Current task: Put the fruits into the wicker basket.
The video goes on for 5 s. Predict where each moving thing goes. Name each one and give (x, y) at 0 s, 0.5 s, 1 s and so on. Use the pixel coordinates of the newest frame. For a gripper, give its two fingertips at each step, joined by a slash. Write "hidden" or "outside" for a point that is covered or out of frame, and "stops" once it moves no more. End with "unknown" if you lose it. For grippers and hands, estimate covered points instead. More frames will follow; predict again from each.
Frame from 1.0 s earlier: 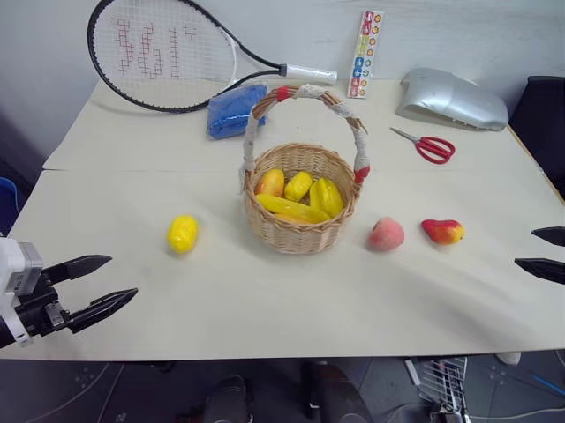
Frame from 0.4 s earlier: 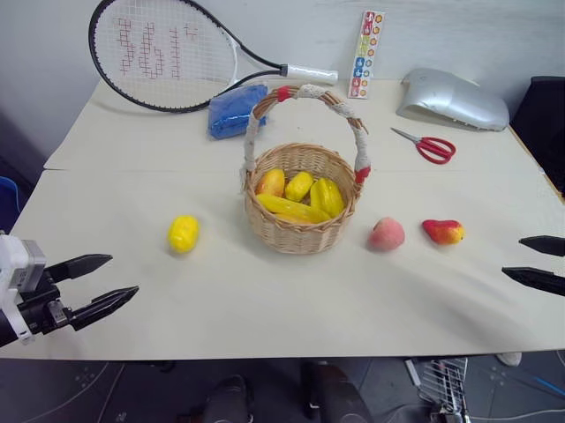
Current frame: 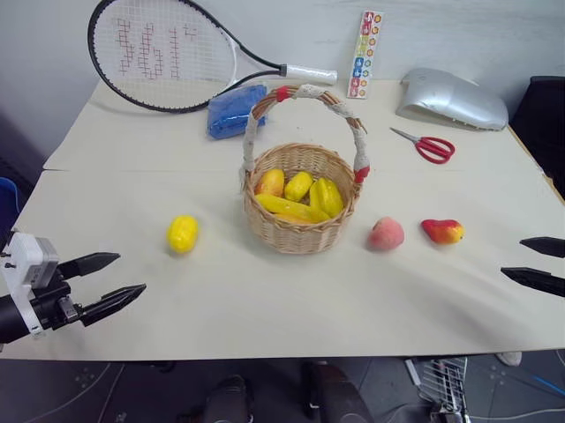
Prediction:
yellow lemon: (184, 234) (184, 234) (185, 228) (233, 206) (294, 182) (312, 201) (308, 200) (308, 200) (308, 200) (308, 200) (308, 190)
pink peach: (388, 234) (388, 234) (388, 234) (388, 234) (388, 234) (388, 234) (388, 234) (388, 234) (396, 240) (325, 198) (319, 202)
left gripper: (120, 256)/(147, 286) (154, 226)/(190, 235) (170, 222)/(203, 228) (223, 196)/(251, 211) (289, 170)/(311, 195) (287, 152)/(304, 187) (260, 167)/(256, 217) (277, 164)/(281, 216) (275, 162)/(277, 215) (282, 159)/(283, 214) (283, 155)/(285, 209)
right gripper: (519, 241)/(501, 270) (439, 218)/(428, 263) (397, 184)/(396, 253) (399, 193)/(389, 250) (402, 206)/(382, 249) (456, 232)/(427, 265) (516, 262)/(485, 288) (405, 219)/(384, 245) (404, 224)/(380, 250) (332, 183)/(305, 208) (349, 173)/(318, 204)

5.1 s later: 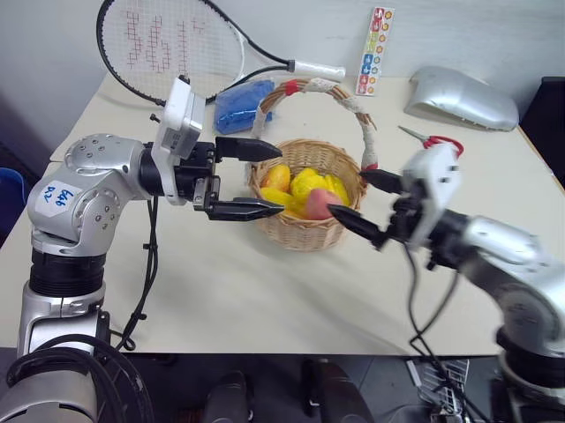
yellow lemon: (308, 188) (308, 188) (308, 188) (308, 188) (308, 188) (308, 188) hidden (302, 187) (328, 183) (436, 176) (462, 186)
pink peach: (322, 205) (316, 209) (316, 209) (316, 209) (316, 209) (314, 209) (309, 208) (308, 207) (338, 203) (439, 197) (462, 205)
red and yellow pear: hidden (445, 232) (445, 232) (441, 231) (385, 213) (296, 187) (280, 190) (278, 198) (306, 193) (405, 183) (434, 187)
wicker basket: (305, 180) (305, 180) (305, 180) (305, 180) (305, 180) (305, 180) (305, 180) (305, 179) (329, 171) (438, 164) (466, 174)
left gripper: (282, 154)/(285, 208) (281, 165)/(276, 221) (288, 160)/(288, 217) (277, 152)/(281, 206) (265, 147)/(272, 200) (257, 142)/(265, 194) (254, 137)/(263, 189) (252, 136)/(261, 189) (257, 128)/(266, 181) (262, 127)/(271, 179) (263, 130)/(269, 180)
right gripper: (358, 173)/(326, 206) (559, 247)/(526, 269) (485, 218)/(453, 234) (449, 214)/(428, 228) (376, 198)/(362, 214) (290, 163)/(271, 190) (314, 154)/(285, 188) (377, 161)/(348, 186) (379, 158)/(369, 164) (491, 160)/(482, 166) outside

